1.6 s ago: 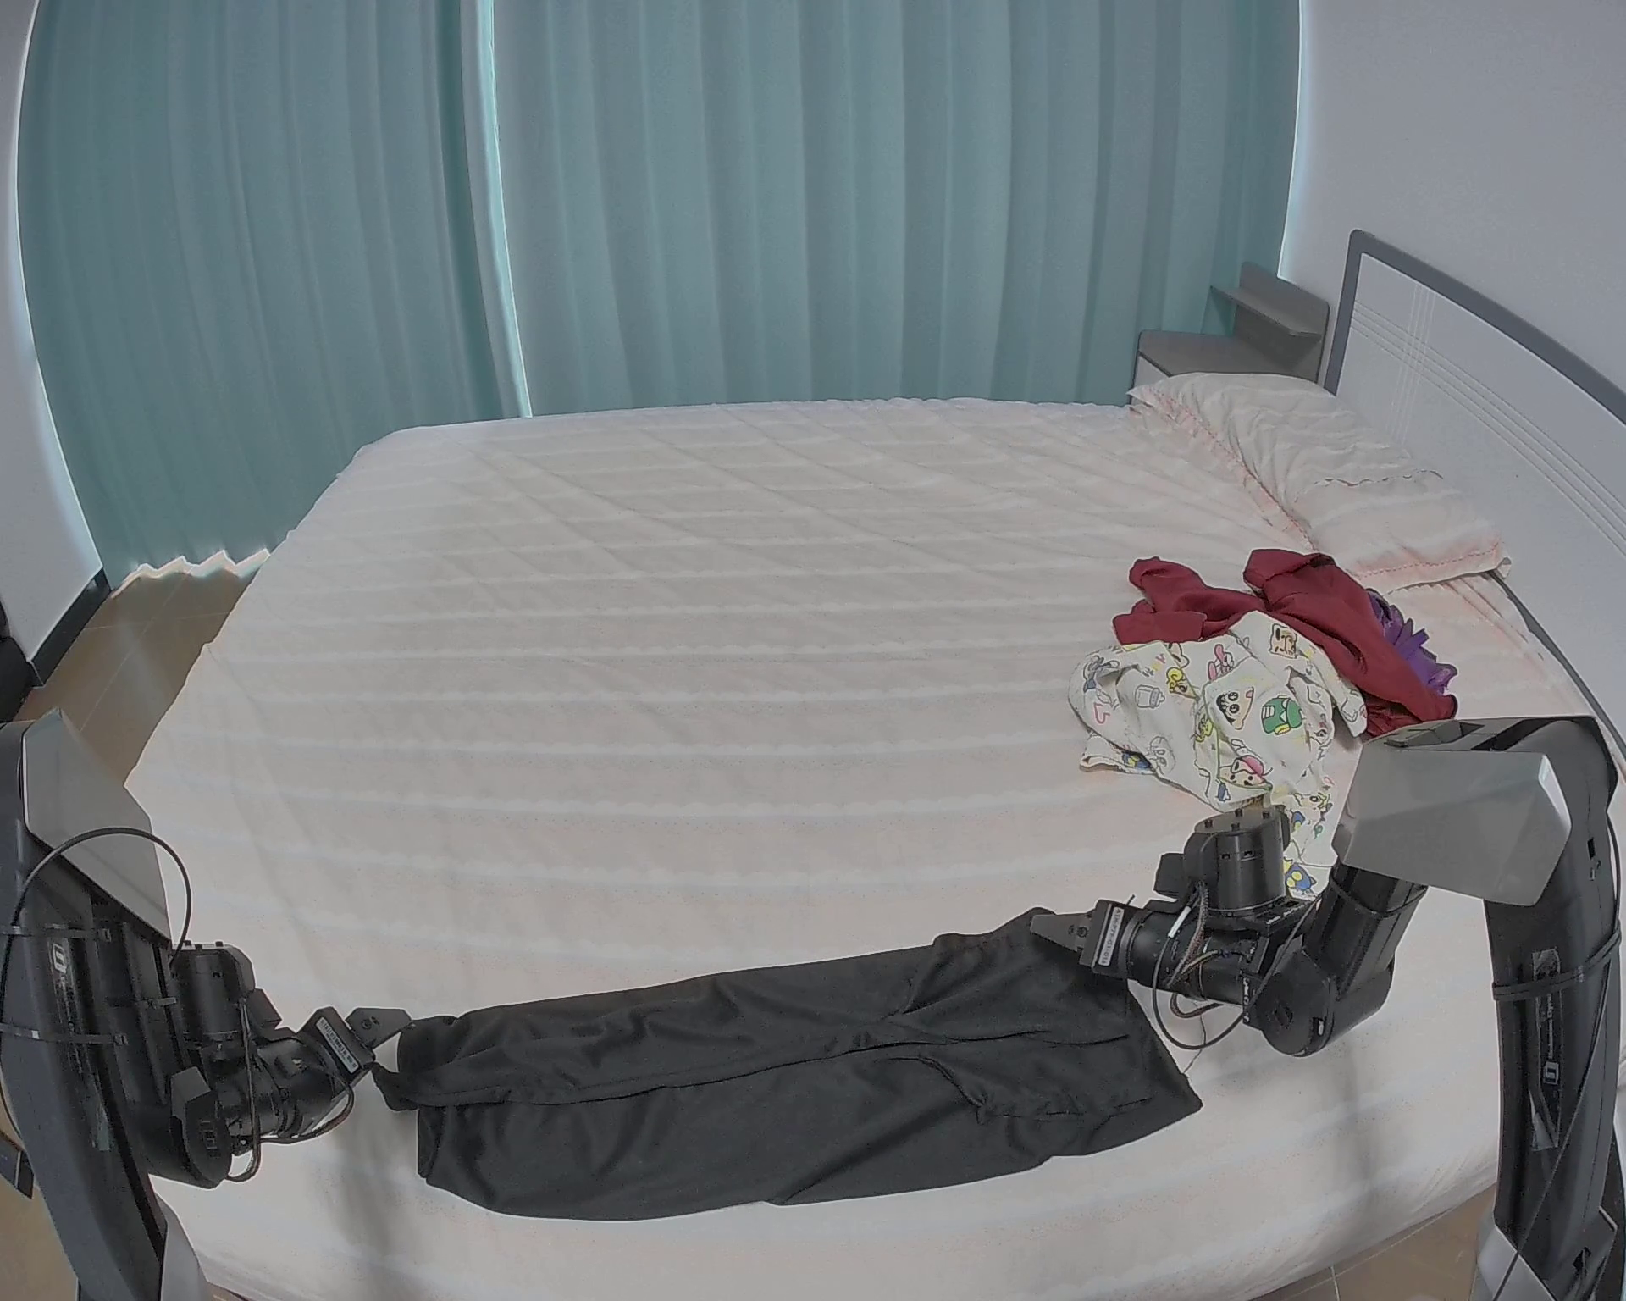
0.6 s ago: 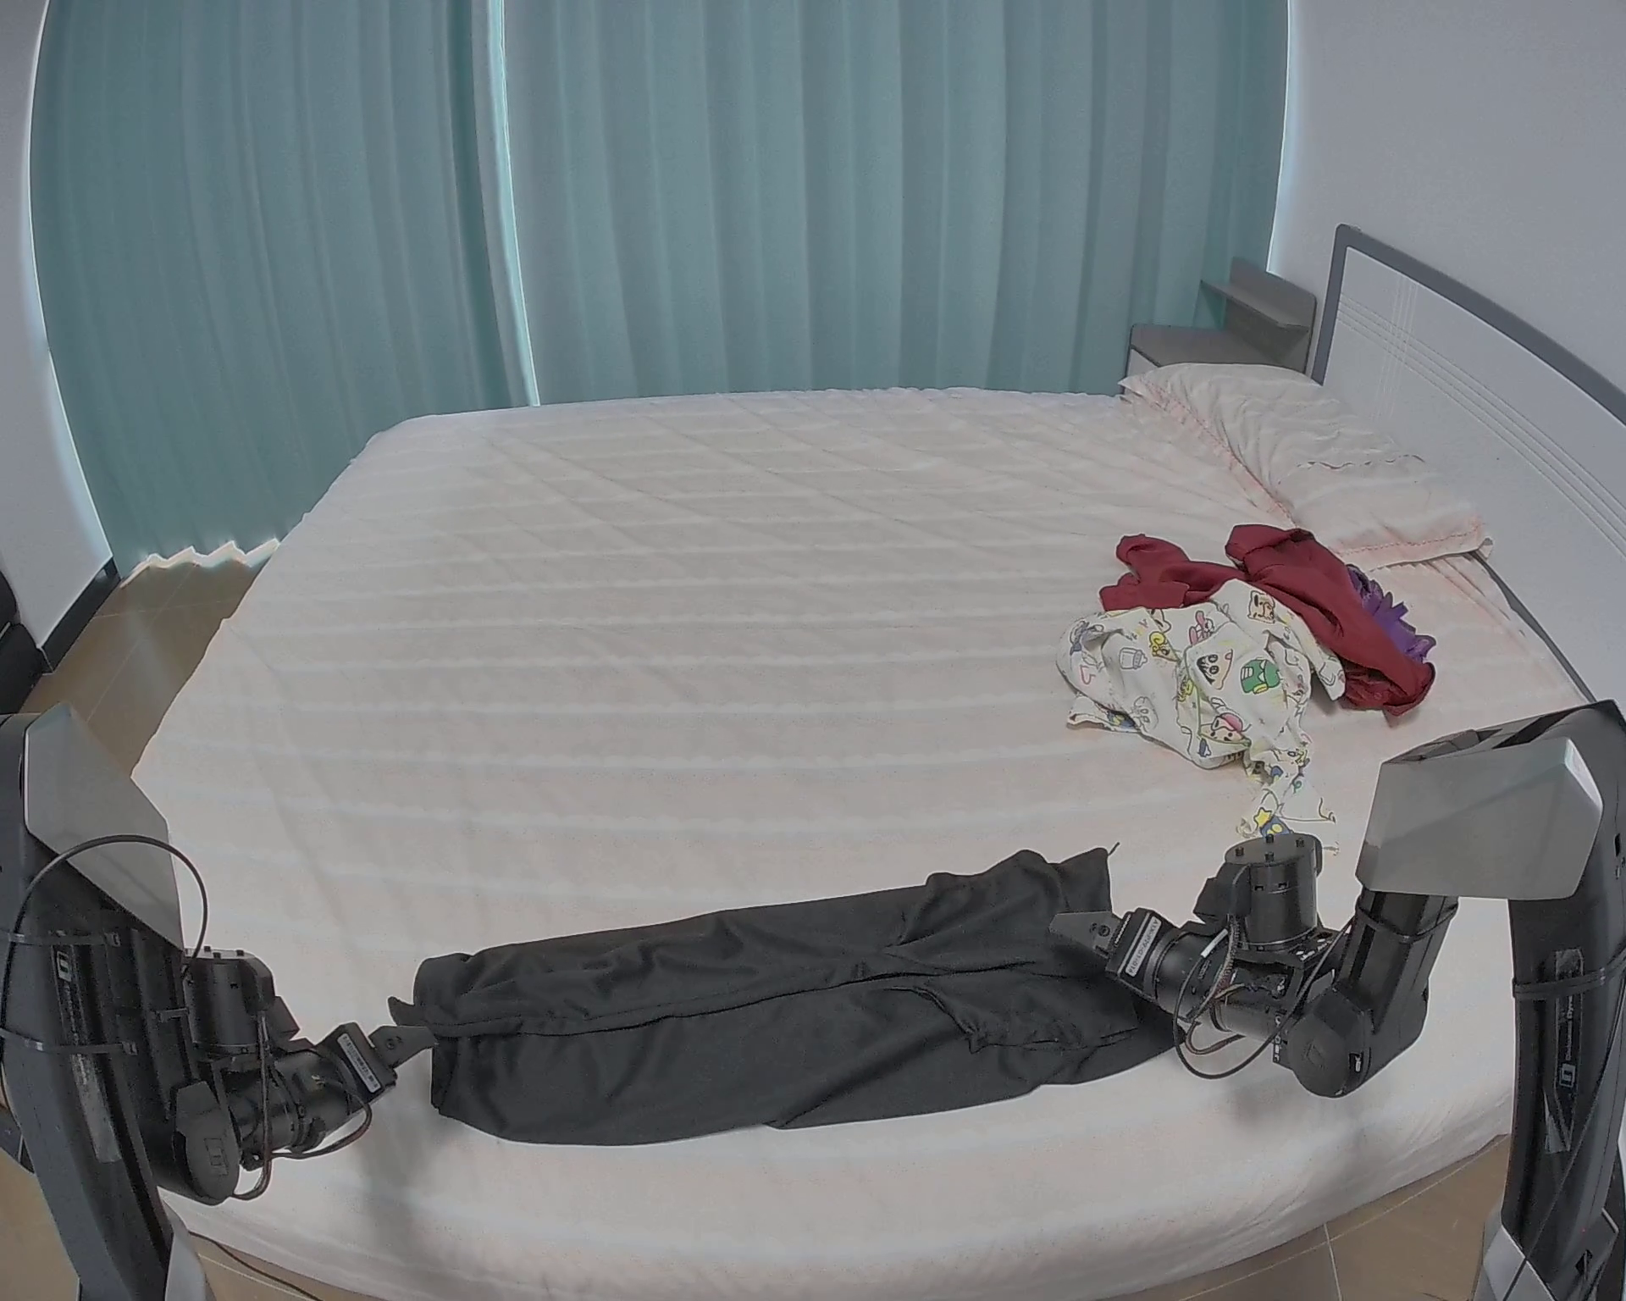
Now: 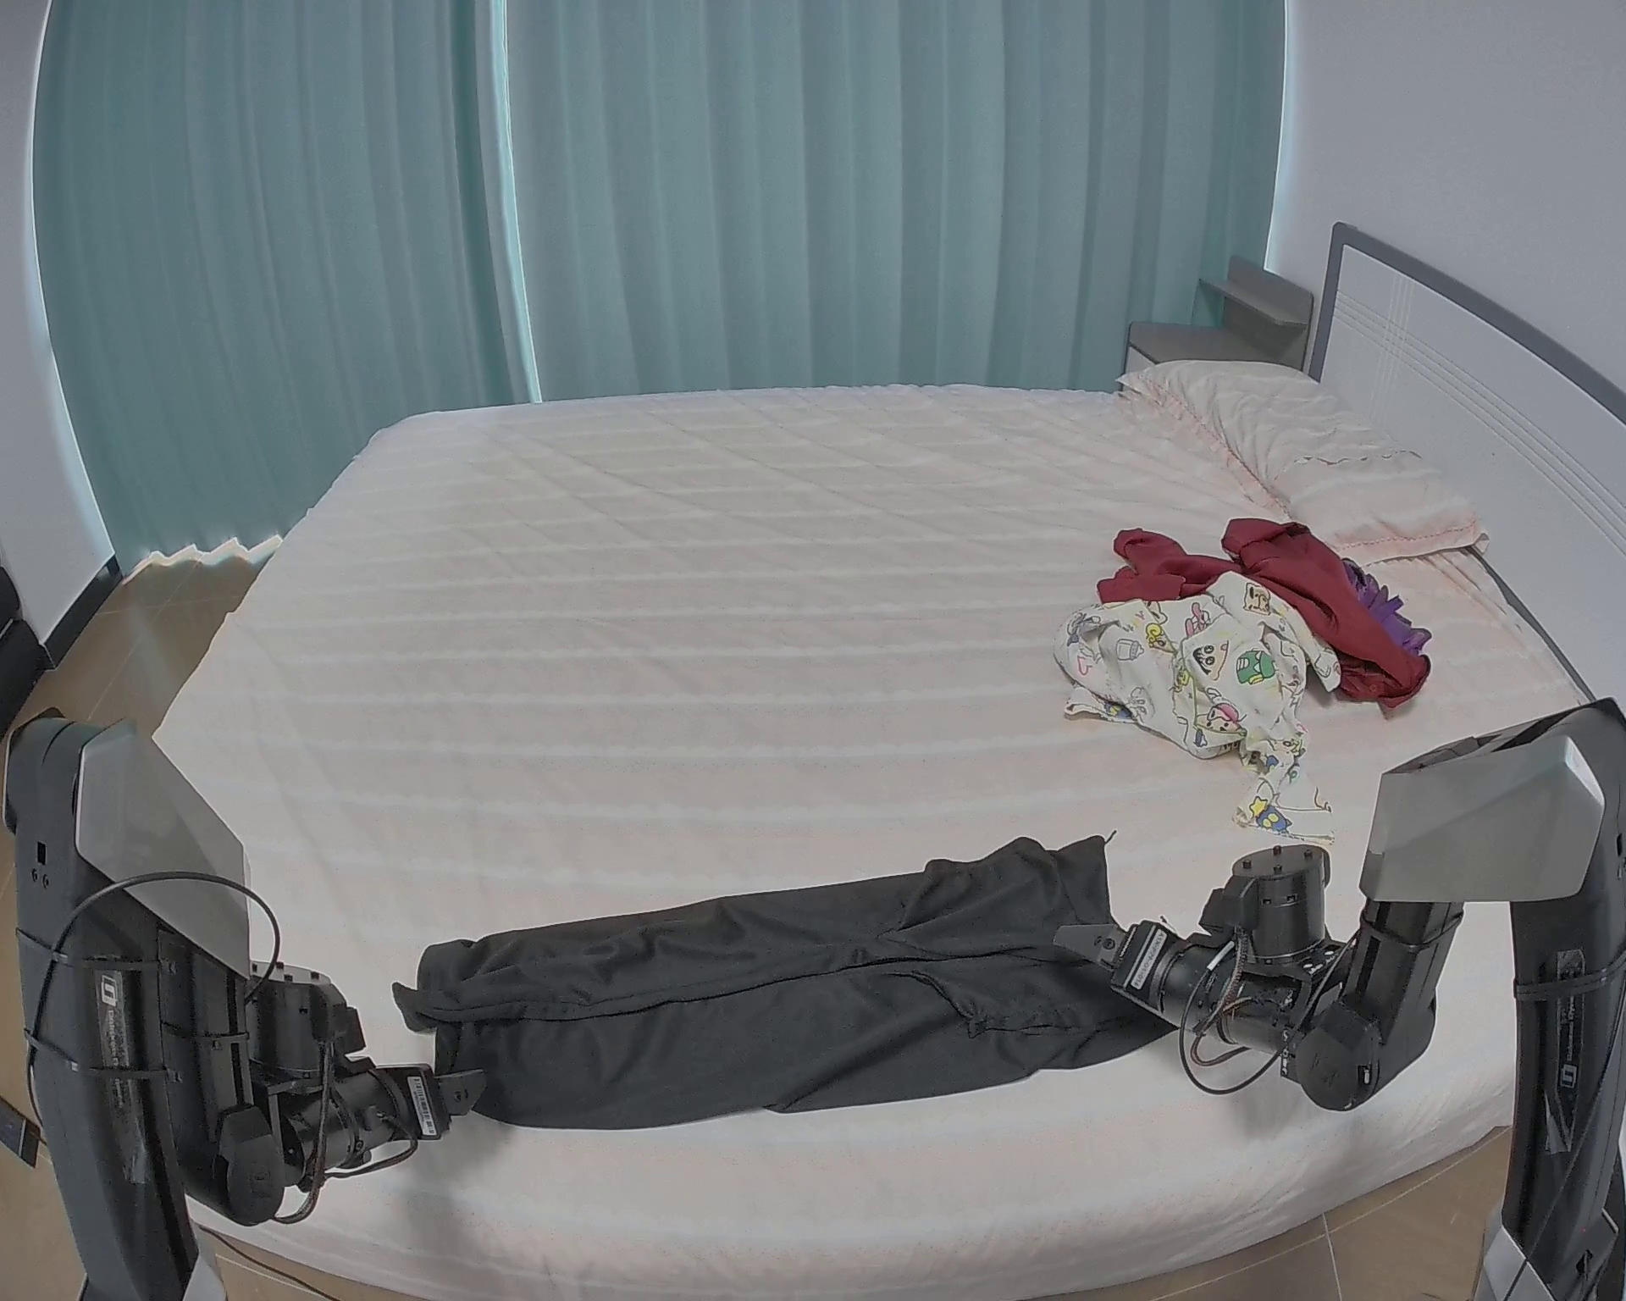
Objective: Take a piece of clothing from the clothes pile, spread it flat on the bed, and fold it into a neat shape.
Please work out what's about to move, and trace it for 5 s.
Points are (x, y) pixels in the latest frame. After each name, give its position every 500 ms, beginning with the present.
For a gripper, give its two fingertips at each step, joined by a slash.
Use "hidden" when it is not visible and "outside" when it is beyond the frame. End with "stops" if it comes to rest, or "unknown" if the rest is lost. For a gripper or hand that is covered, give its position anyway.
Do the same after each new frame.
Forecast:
robot's left gripper: (375, 1082)/(478, 1078) (431, 1100)/(451, 1099) (433, 1111)/(439, 1110) (430, 1128)/(437, 1127) (423, 1111)/(429, 1109) (415, 1101)/(508, 1084) (431, 1107)/(511, 1091) (464, 1112)/(471, 1110) (461, 1114)/(467, 1112) (456, 1136)/(463, 1134) (445, 1139)/(462, 1137)
robot's right gripper: (1063, 932)/(1137, 978) (1064, 930)/(1138, 975) (1070, 973)/(1150, 1012) (1098, 992)/(1182, 1034) (1103, 1007)/(1189, 1043) (1108, 1010)/(1194, 1044) (1109, 1017)/(1196, 1049) (1102, 997)/(1184, 1028) (1146, 1025)/(1150, 1026) (1163, 1046)/(1168, 1048) (1172, 1073)/(1180, 1075)

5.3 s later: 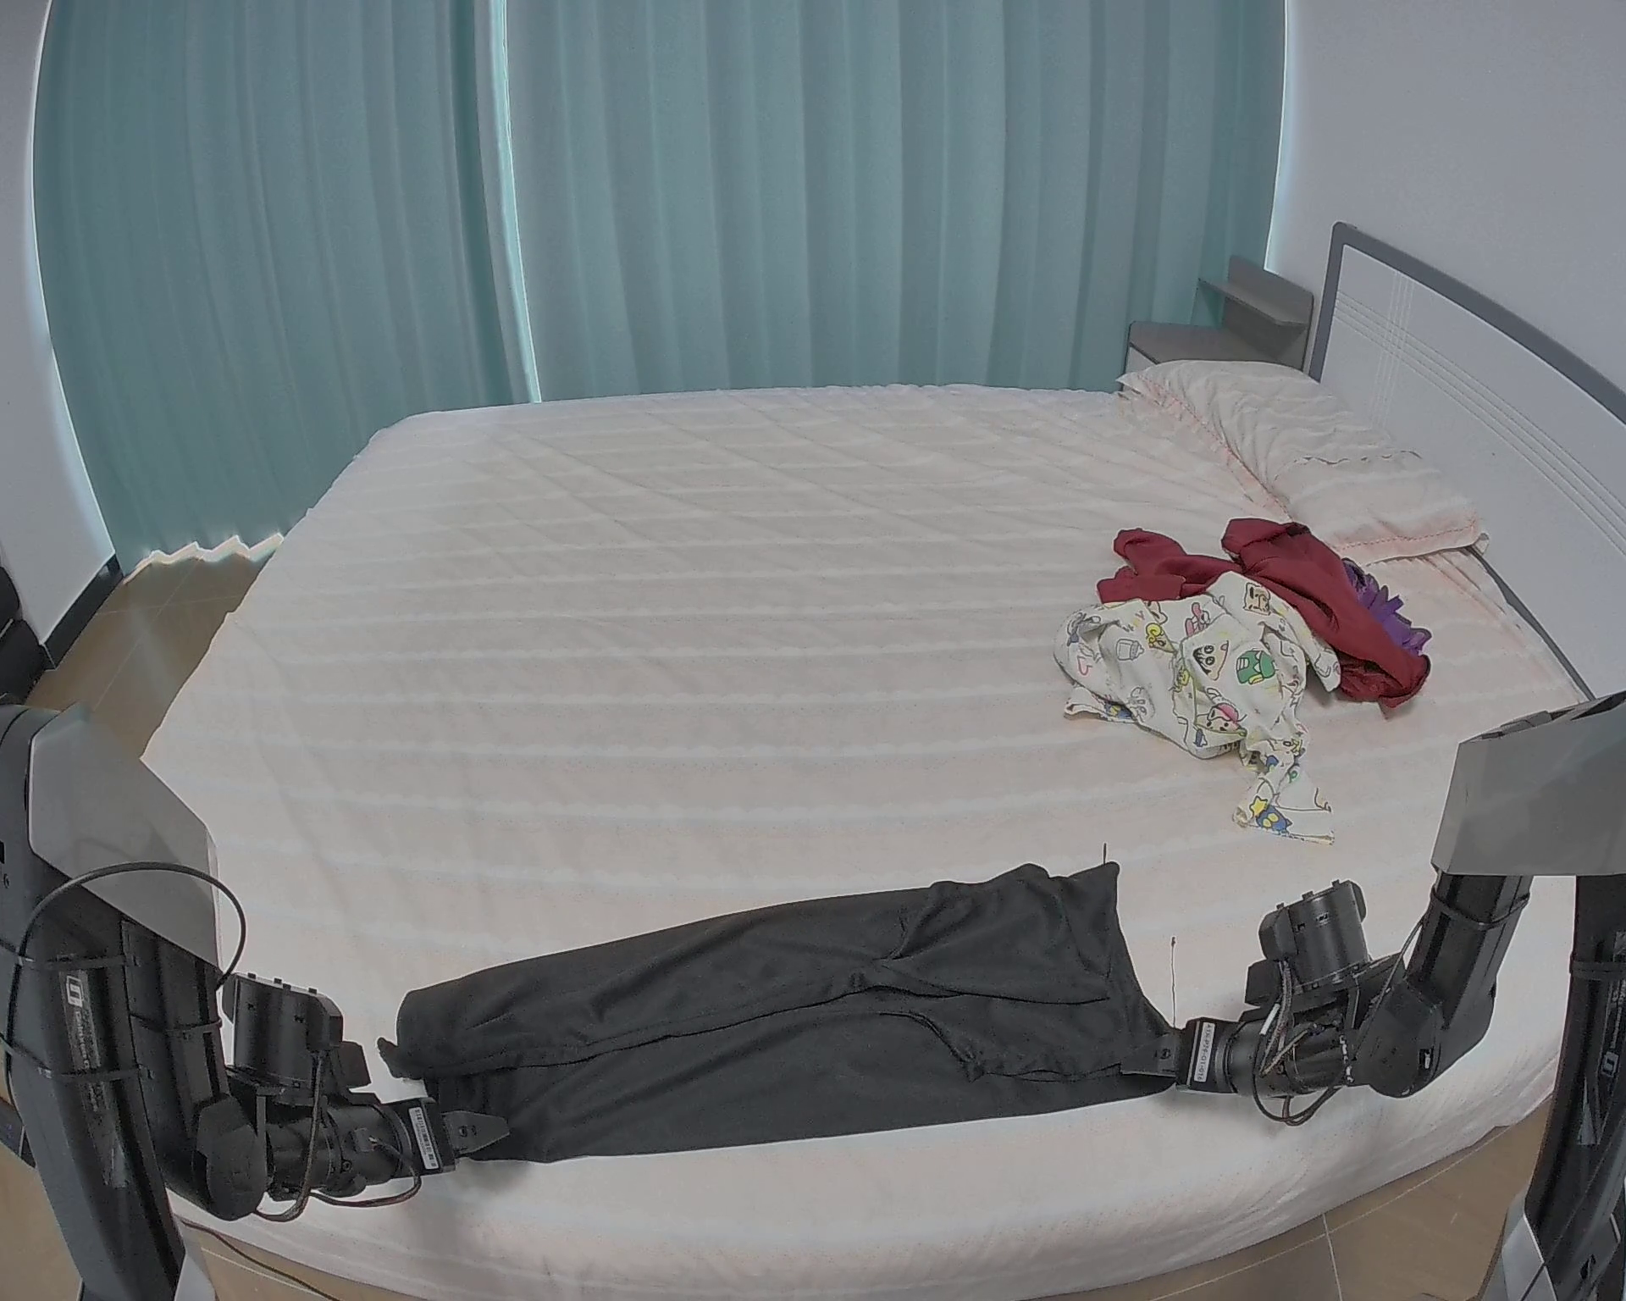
robot's left gripper: (404, 1145)/(499, 1130) (364, 1038)/(442, 989) (355, 1091)/(441, 1049) (391, 1067)/(436, 1040) (389, 1012)/(395, 1009) (382, 979)/(387, 974) stops
robot's right gripper: (1129, 1060)/(1217, 1073) (1141, 997)/(1227, 1022) (1137, 987)/(1221, 1016) (1132, 991)/(1217, 1020) (1074, 929)/(1150, 983) (1024, 956)/(1106, 1005) (1020, 948)/(1102, 1002) (1017, 947)/(1100, 1000) (1070, 885)/(1146, 942) (1054, 907)/(1132, 958) (1037, 916)/(1119, 967)

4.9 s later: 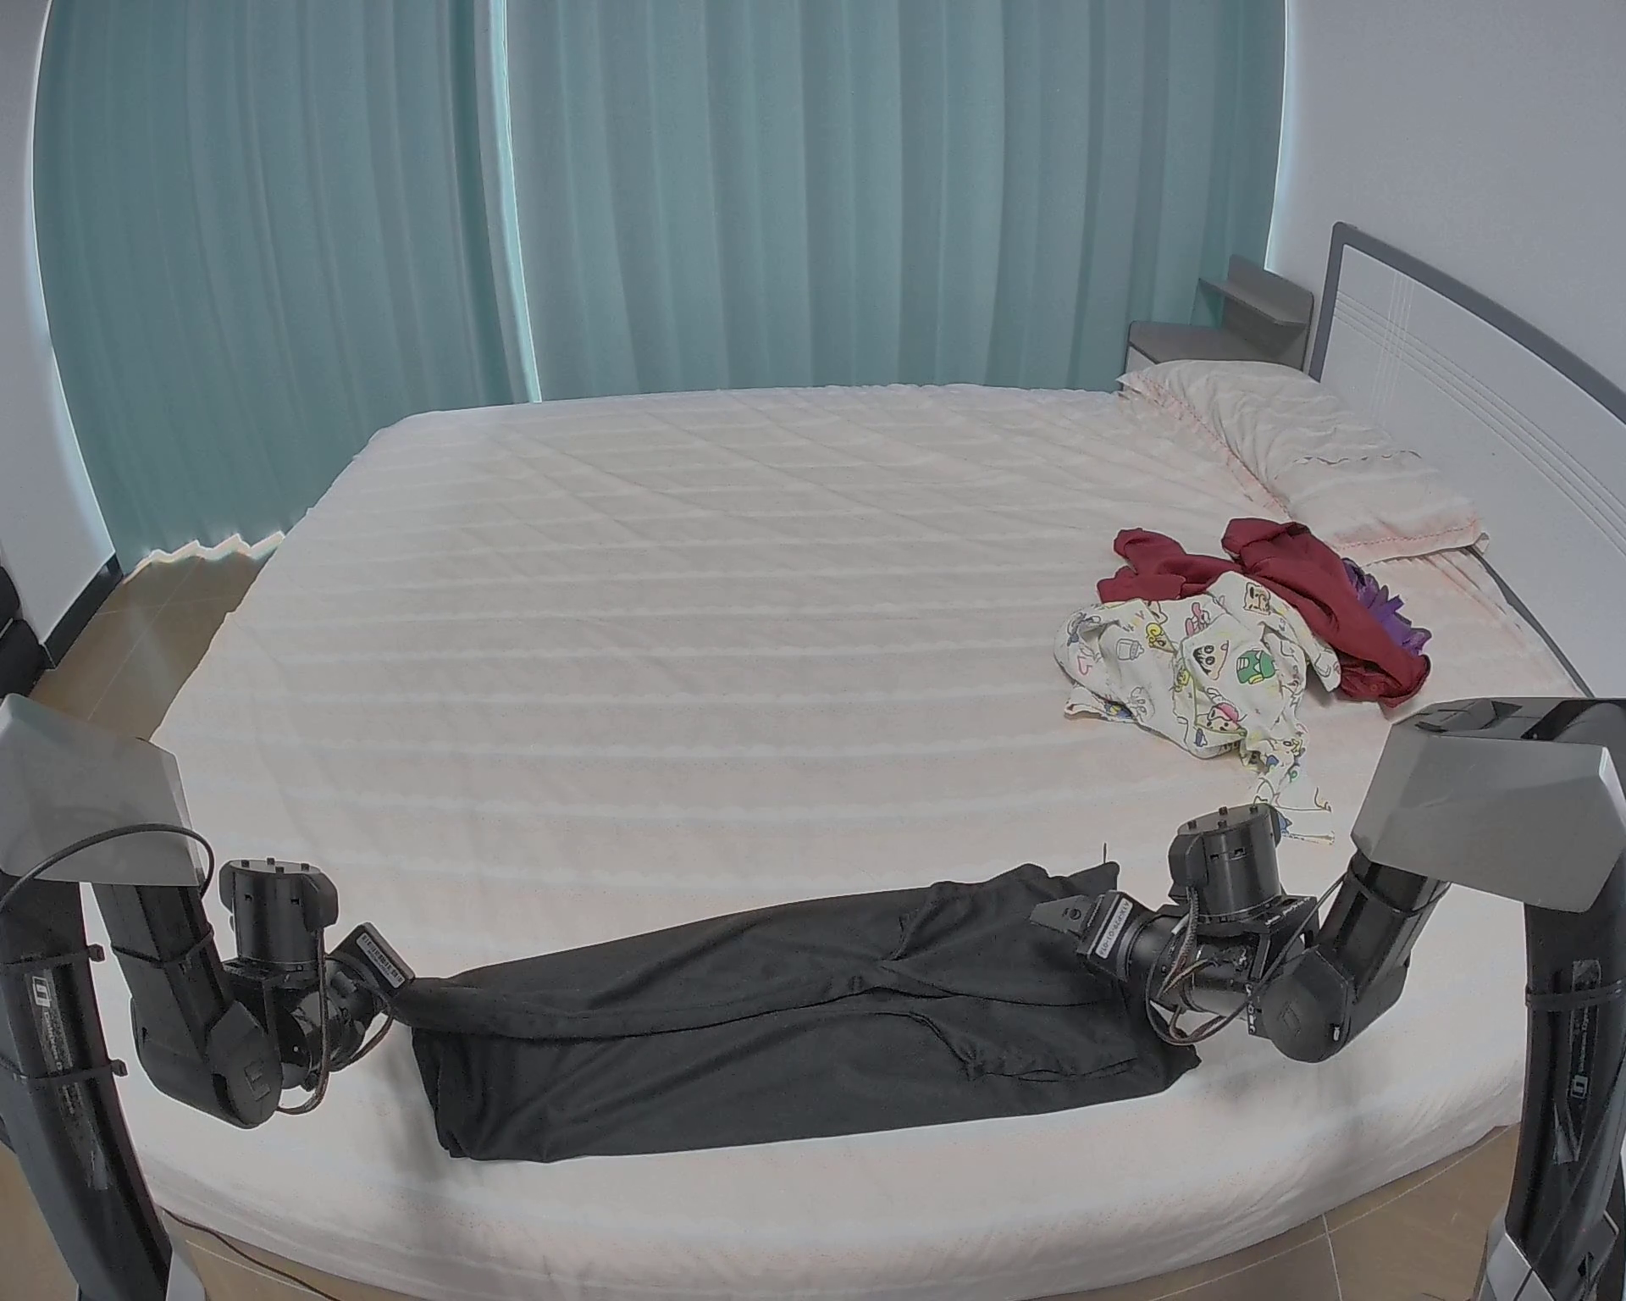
black trousers: (793, 1022) (793, 1022) (793, 1022) (792, 1020) (786, 1007) (772, 982) (784, 999) (795, 1016) stops
robot's left gripper: (376, 973)/(382, 968) (374, 960)/(379, 955) (374, 961)/(379, 956) (374, 959)/(379, 954) (369, 887)/(375, 882) (346, 846)/(351, 841) (352, 894)/(357, 889) (379, 983)/(386, 980) (396, 1051)/(411, 1046) (336, 1059)/(428, 1025) (356, 1044)/(442, 1005)
robot's right gripper: (1043, 911)/(1124, 961) (1015, 972)/(1102, 1020) (1033, 970)/(1099, 1005) (1075, 959)/(1080, 962) (1090, 829)/(1094, 833) (1093, 788)/(1097, 792) (1095, 832)/(1099, 836) (1104, 887)/(1108, 890) (1100, 919)/(1122, 933) (1094, 882)/(1173, 933) (1130, 852)/(1204, 908)

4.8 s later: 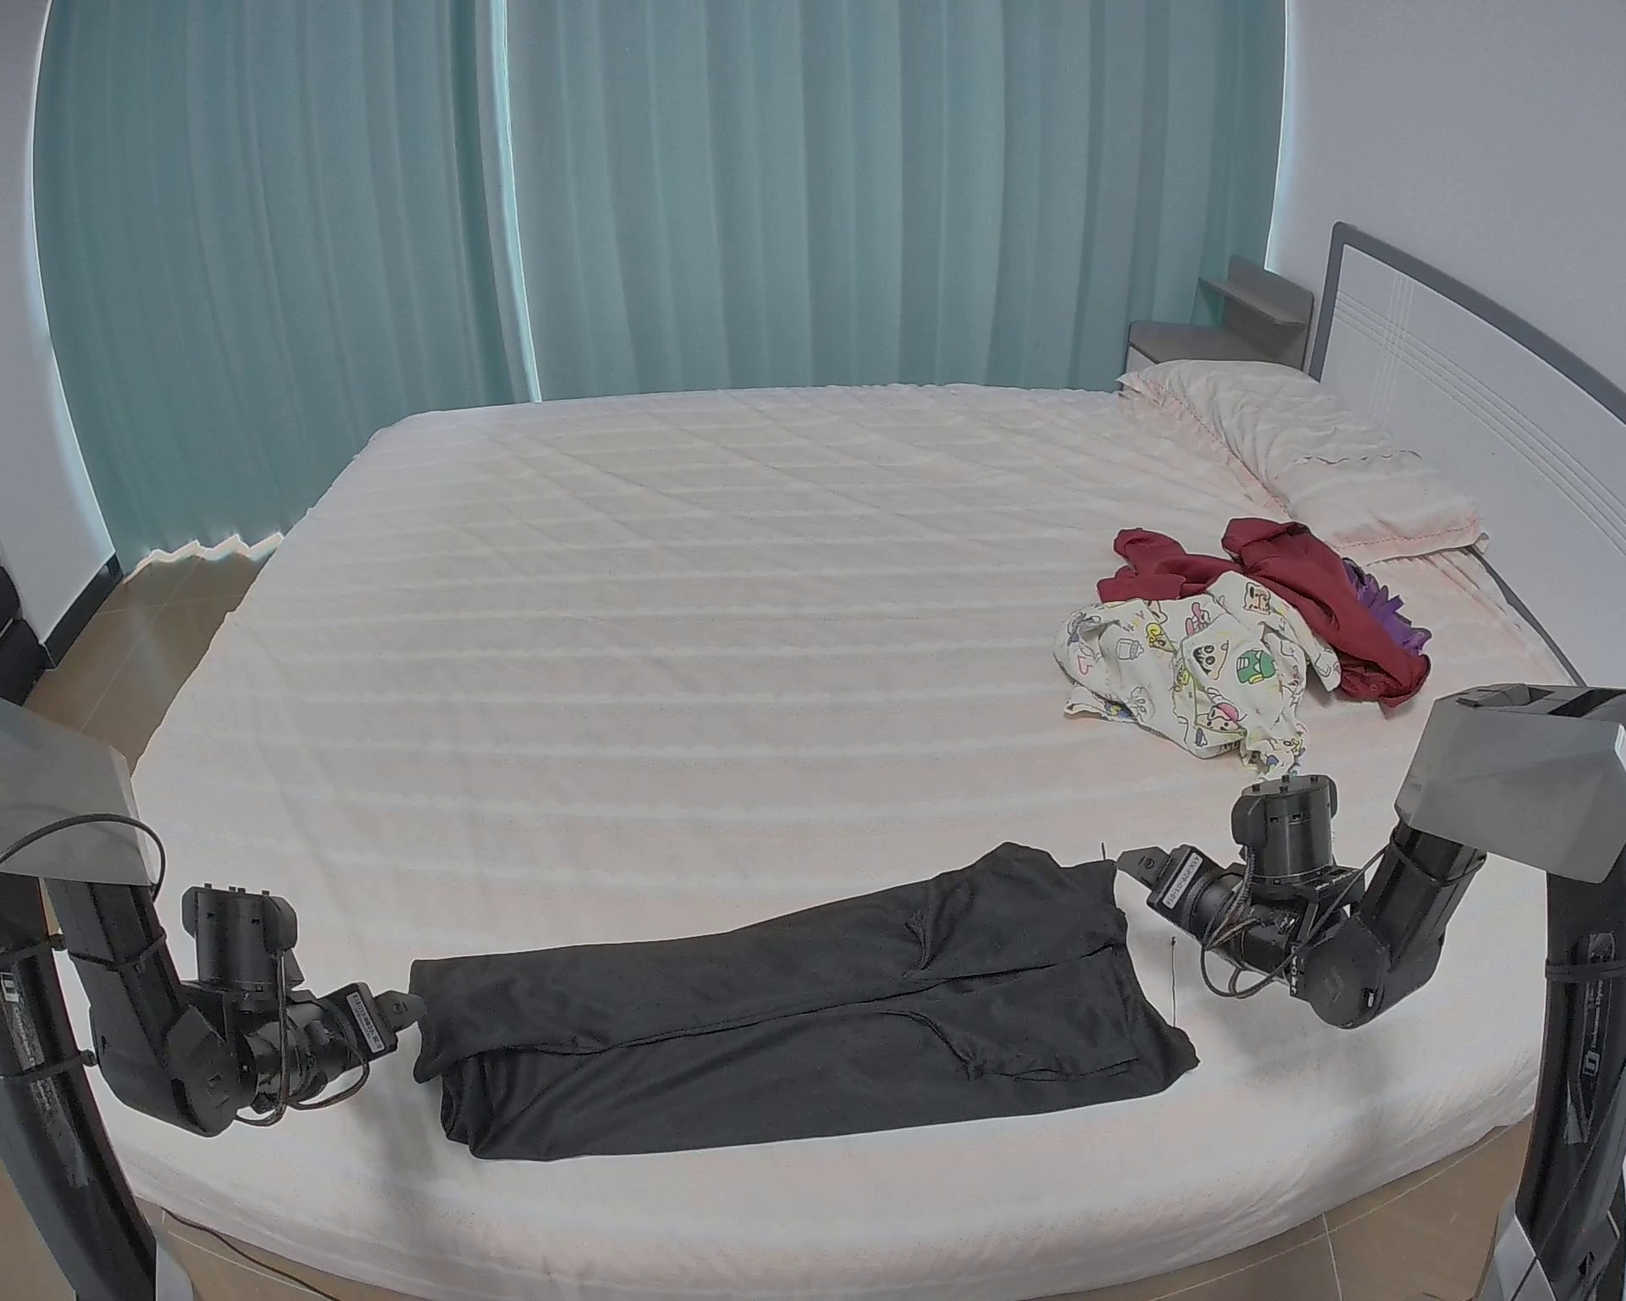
black trousers: (803, 1019) (803, 1019) (803, 1019) (803, 1016) (798, 1009) (793, 1008) (793, 1009) (788, 1012) (781, 1017) (756, 1023) (647, 1028)
robot's left gripper: (329, 1046)/(418, 1008) (386, 1052)/(480, 1033) (426, 1067)/(524, 1057) (457, 1062)/(467, 1061) (417, 1046)/(427, 1044) (401, 1067)/(454, 1060) (372, 1068)/(469, 1047) (391, 1046)/(482, 1016) (428, 1040)/(436, 1038) (376, 1035)/(385, 1033) (247, 983)/(255, 980)

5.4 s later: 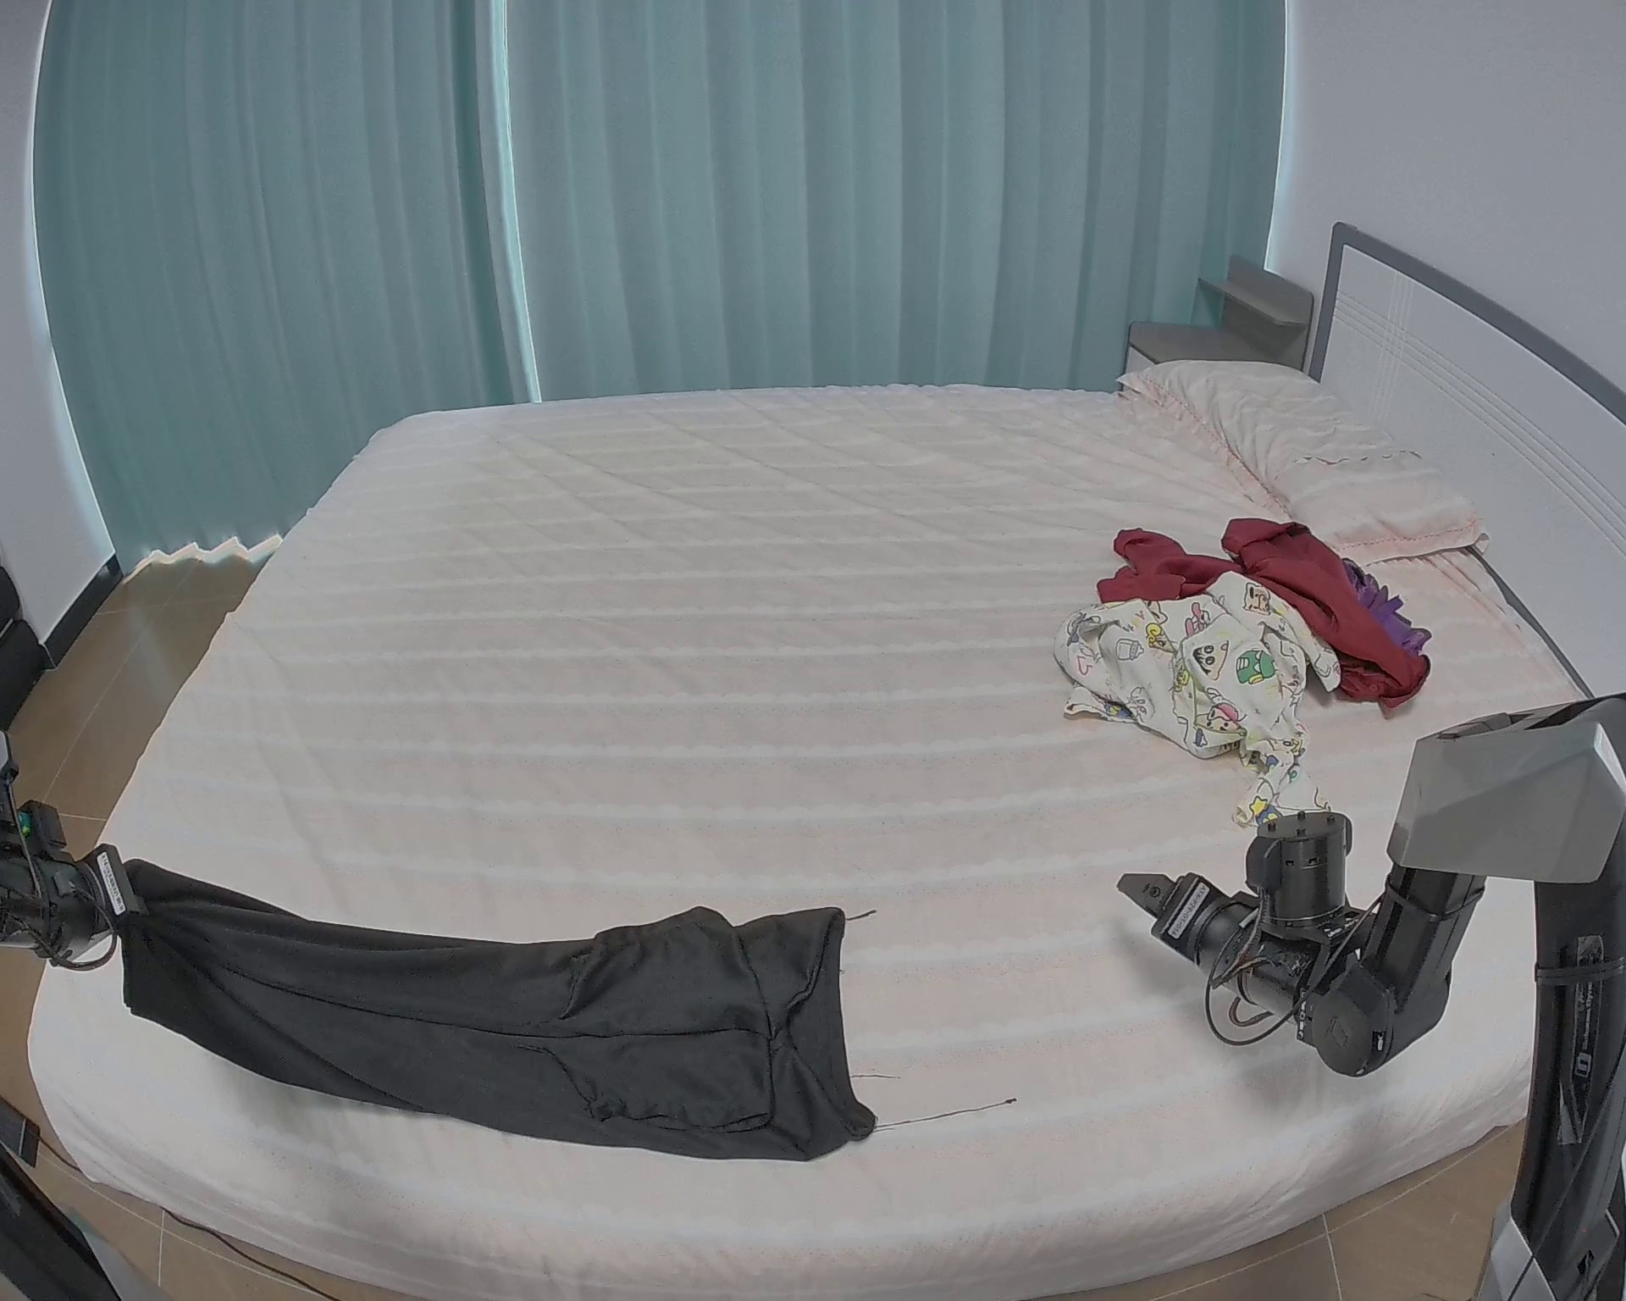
black trousers: (523, 1034) (571, 1037) (616, 1040) (653, 1046) (671, 1049) (677, 1026) (689, 988) (699, 982) (726, 988) (753, 994) (776, 998)
robot's left gripper: (138, 914)/(145, 909) (262, 940)/(272, 937) (505, 976)/(518, 975) (724, 985)/(746, 982) (663, 998)/(800, 958) (522, 1086)/(640, 1022) (499, 1090)/(587, 1011) (495, 1100)/(572, 1018) (496, 1099)/(570, 1018) (498, 1108)/(574, 1028) (499, 1111)/(575, 1032)
robot's right gripper: (1127, 880)/(1200, 934) (1127, 879)/(1200, 934) (1126, 880)/(1200, 934) (1126, 878)/(1200, 931) (1125, 883)/(1198, 936) (1111, 890)/(1185, 941) (971, 909)/(1064, 937) (880, 883)/(979, 901) (857, 903)/(953, 923) (859, 907)/(954, 928) (916, 895)/(921, 896)

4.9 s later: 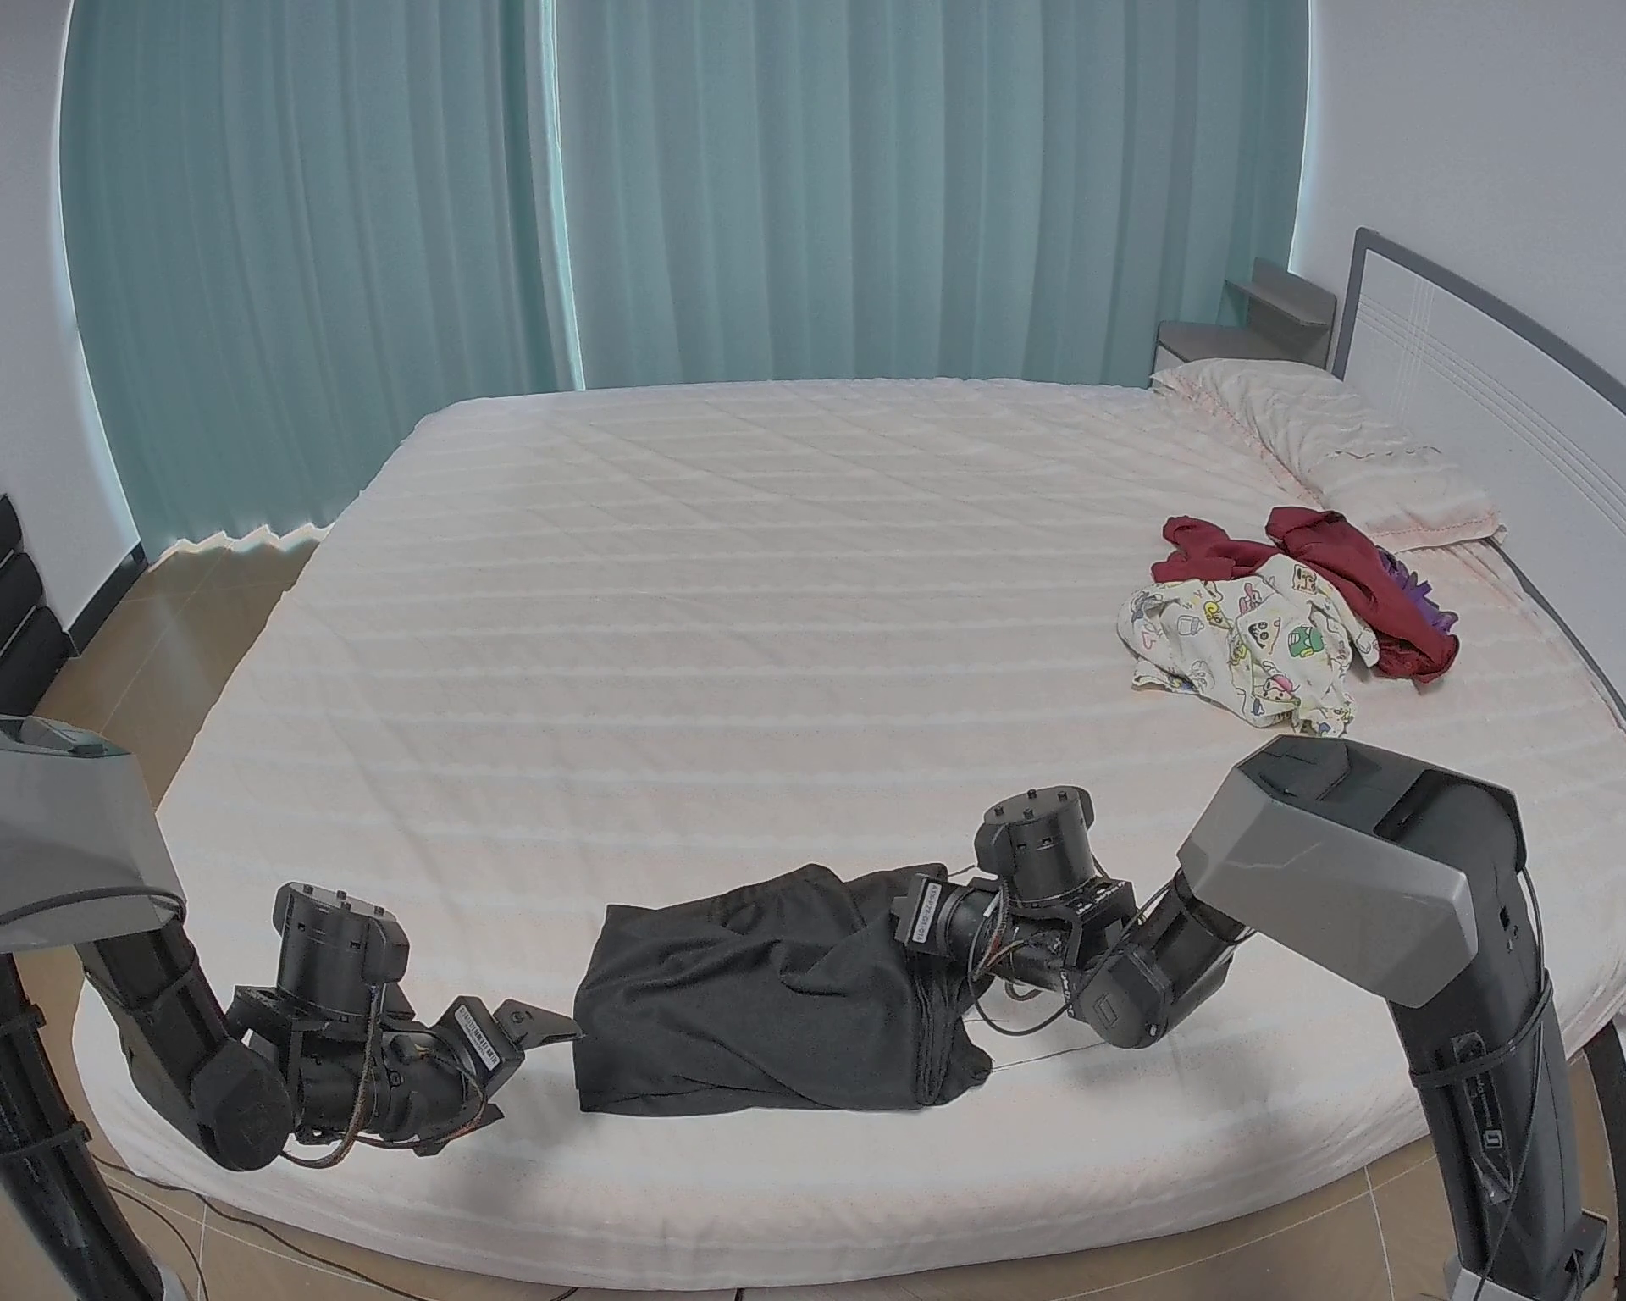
black trousers: (775, 999) (779, 996) (785, 996) (788, 996) (788, 996) (788, 996) (788, 996) (792, 996) (798, 996) (810, 998) (813, 1001)
robot's right gripper: (900, 900)/(915, 904) (956, 871)/(960, 873) (982, 874)/(986, 877) (997, 870)/(1003, 873) (955, 854)/(1042, 901) (879, 1006)/(980, 1015) (858, 1037)/(962, 1035) (856, 1040)/(949, 1029) (939, 1048)/(945, 1047) (958, 1054)/(965, 1052) (920, 1048)/(1015, 1029)

